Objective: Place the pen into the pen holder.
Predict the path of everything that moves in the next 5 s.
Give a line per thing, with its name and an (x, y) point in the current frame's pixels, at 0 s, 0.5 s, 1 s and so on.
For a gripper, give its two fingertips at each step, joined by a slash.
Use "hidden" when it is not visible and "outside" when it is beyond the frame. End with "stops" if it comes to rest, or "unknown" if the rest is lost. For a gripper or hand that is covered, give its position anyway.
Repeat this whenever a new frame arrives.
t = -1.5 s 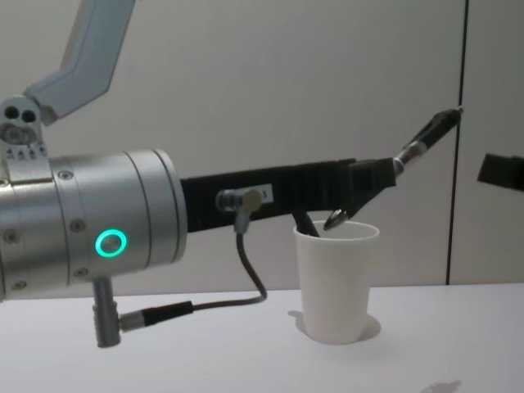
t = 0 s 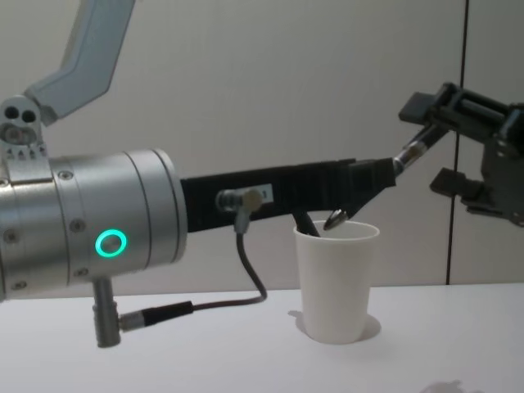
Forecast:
black retractable pen: (394, 168) (394, 168) (394, 168) (394, 167) (395, 166) (396, 165) (397, 165) (403, 164) (414, 152) (427, 134) (423, 122)
left gripper: (392, 173)/(386, 170) (392, 173)/(386, 170) (392, 173)/(386, 170) (392, 173)/(387, 170) (393, 173)/(387, 171) (402, 174)/(381, 171) (424, 172)/(359, 170) (434, 171)/(347, 170) stops
right gripper: (406, 109)/(436, 181) (380, 112)/(411, 187) (368, 113)/(398, 184) (373, 129)/(390, 169) (379, 140)/(388, 157) (379, 141)/(388, 157) (380, 142)/(389, 157) (385, 141)/(394, 155) (394, 132)/(403, 143) (404, 120)/(411, 126) (399, 113)/(405, 115)

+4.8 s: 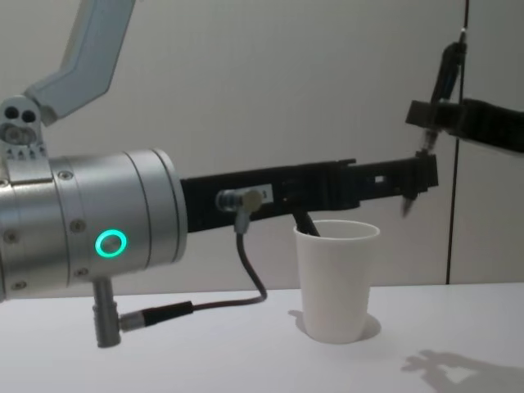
black retractable pen: (434, 123) (407, 121) (382, 131) (358, 141) (343, 178) (333, 216) (324, 255) (320, 270) stops
left gripper: (435, 170)/(346, 170) (435, 170)/(346, 170) (435, 170)/(346, 170) (435, 170)/(346, 170) (435, 170)/(346, 170) (435, 170)/(346, 170) (435, 170)/(346, 170) (434, 170)/(346, 170) (428, 174)/(340, 172) (371, 195)/(287, 183) (305, 206)/(226, 184)
right gripper: (409, 112)/(416, 115) (383, 115)/(390, 116) (361, 126)/(368, 126) (339, 138)/(346, 136) (324, 170)/(339, 167) (322, 178)/(352, 170) (324, 179)/(370, 167) (342, 174)/(399, 167) (372, 175)/(435, 170) (401, 190)/(468, 183) (436, 210)/(508, 199)

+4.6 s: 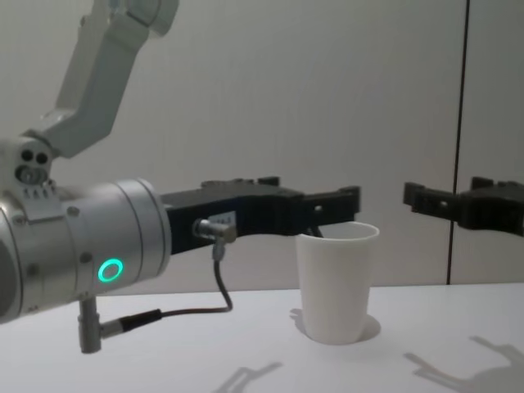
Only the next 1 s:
left gripper: (357, 200)/(274, 186) (296, 206)/(218, 183) (263, 205)/(187, 176)
right gripper: (407, 194)/(475, 186) (439, 212)/(512, 200) (450, 217)/(522, 206)

